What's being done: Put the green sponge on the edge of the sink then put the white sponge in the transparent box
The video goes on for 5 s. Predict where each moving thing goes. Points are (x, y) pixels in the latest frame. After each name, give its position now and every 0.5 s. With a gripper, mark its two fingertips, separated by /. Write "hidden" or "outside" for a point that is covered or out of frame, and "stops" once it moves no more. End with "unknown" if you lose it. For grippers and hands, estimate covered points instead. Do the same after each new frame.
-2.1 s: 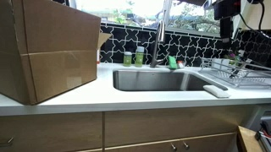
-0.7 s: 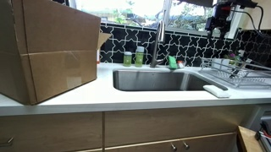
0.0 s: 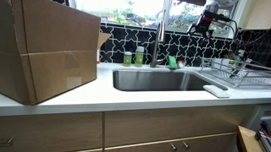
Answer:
gripper: (202, 45)/(190, 41) (191, 49)/(180, 45) (189, 51)/(179, 47) (186, 58)/(177, 54) (182, 58)/(175, 54) (179, 60)/(172, 55) (177, 61)/(172, 57) (174, 59)/(173, 58) (174, 57)/(173, 56) (176, 52)/(175, 51) (177, 58)/(173, 54)

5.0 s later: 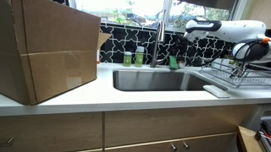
green sponge: (173, 62) (173, 62) (174, 62) (174, 62) (174, 57) (176, 52) (184, 52) (193, 54) (196, 58) (195, 61) (197, 66)
gripper: (177, 58)/(173, 54) (177, 61)/(172, 56) (175, 61)/(173, 59) (175, 60)/(175, 60) (176, 54)/(175, 54) (178, 48)/(178, 48) (186, 49)/(185, 49) (193, 51)/(192, 51) (194, 56)/(193, 56) (192, 58)/(192, 59) (193, 65)/(192, 66)

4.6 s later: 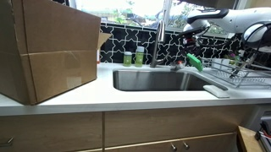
green sponge: (195, 62) (197, 67) (199, 74) (202, 80) (203, 83) (202, 86) (201, 90) (200, 91) (199, 93) stops
gripper: (192, 60)/(191, 60) (194, 66)/(193, 66) (194, 71)/(193, 72) (199, 77)/(198, 77) (200, 79)/(199, 79) (199, 82)/(199, 82) (198, 85)/(197, 85) (198, 84)/(195, 86) (200, 79)/(191, 84) (208, 73)/(195, 81) (213, 75)/(201, 84)

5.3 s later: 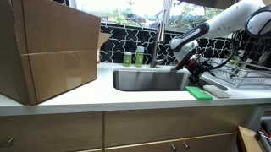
white sponge: (216, 91) (216, 91) (216, 91) (216, 91) (215, 90) (216, 84) (218, 69) (214, 60) (201, 55) (191, 52) (186, 51)
gripper: (214, 77)/(203, 87) (215, 78)/(205, 88) (213, 79)/(203, 88) (210, 84)/(204, 90) (208, 88)/(207, 88) (209, 82)/(208, 82) (215, 62)/(214, 62) (214, 56)/(214, 57) (202, 52)/(201, 52) (189, 47)/(188, 46) (188, 46)/(187, 46)

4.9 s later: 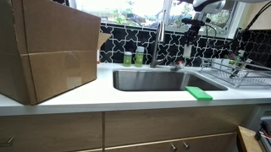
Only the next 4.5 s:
white sponge: (187, 51) (183, 53) (179, 56) (177, 59) (175, 62) stops
gripper: (188, 46)/(187, 46) (184, 47)/(183, 46) (180, 53)/(179, 52) (178, 55)/(178, 55) (178, 59)/(176, 58) (181, 56)/(173, 53) (198, 46)/(187, 44) (222, 37)/(208, 37) (232, 33)/(218, 32) (230, 31)/(217, 29)

